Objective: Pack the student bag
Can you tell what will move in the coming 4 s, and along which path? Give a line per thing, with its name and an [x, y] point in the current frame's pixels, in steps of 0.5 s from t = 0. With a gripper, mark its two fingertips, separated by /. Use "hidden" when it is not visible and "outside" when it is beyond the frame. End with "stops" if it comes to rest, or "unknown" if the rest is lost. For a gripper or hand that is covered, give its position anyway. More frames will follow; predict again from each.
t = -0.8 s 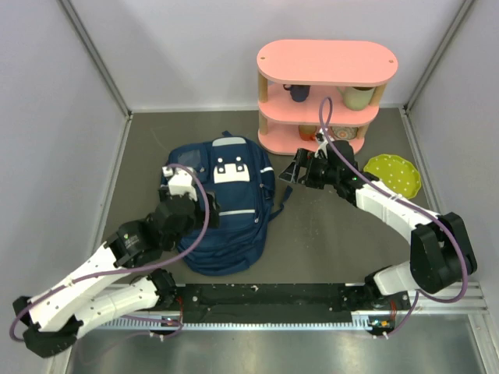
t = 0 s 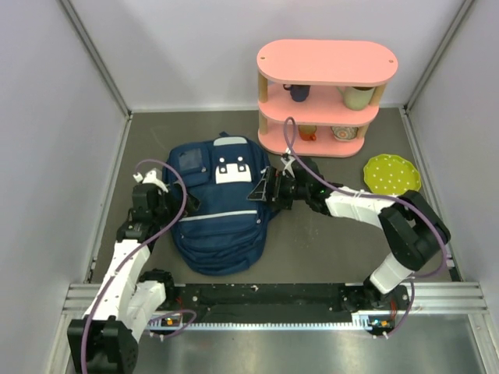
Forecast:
navy blue backpack: [221, 203] [238, 205] [260, 210] stops
left gripper: [198, 207]/[181, 192] [218, 205]/[200, 189] [242, 215]/[223, 196] [210, 207]/[197, 177] [200, 195]/[185, 165] [197, 195]/[179, 168] [196, 196]/[176, 169] [196, 198]/[176, 170] [195, 201]/[175, 174]
right gripper: [248, 198]/[260, 200] [264, 206]/[277, 211] [289, 197]/[301, 204] [320, 193]/[326, 195] [343, 205]/[372, 213] [341, 205]/[374, 212] [344, 205]/[380, 212] [347, 201]/[384, 209] [355, 196]/[393, 209]

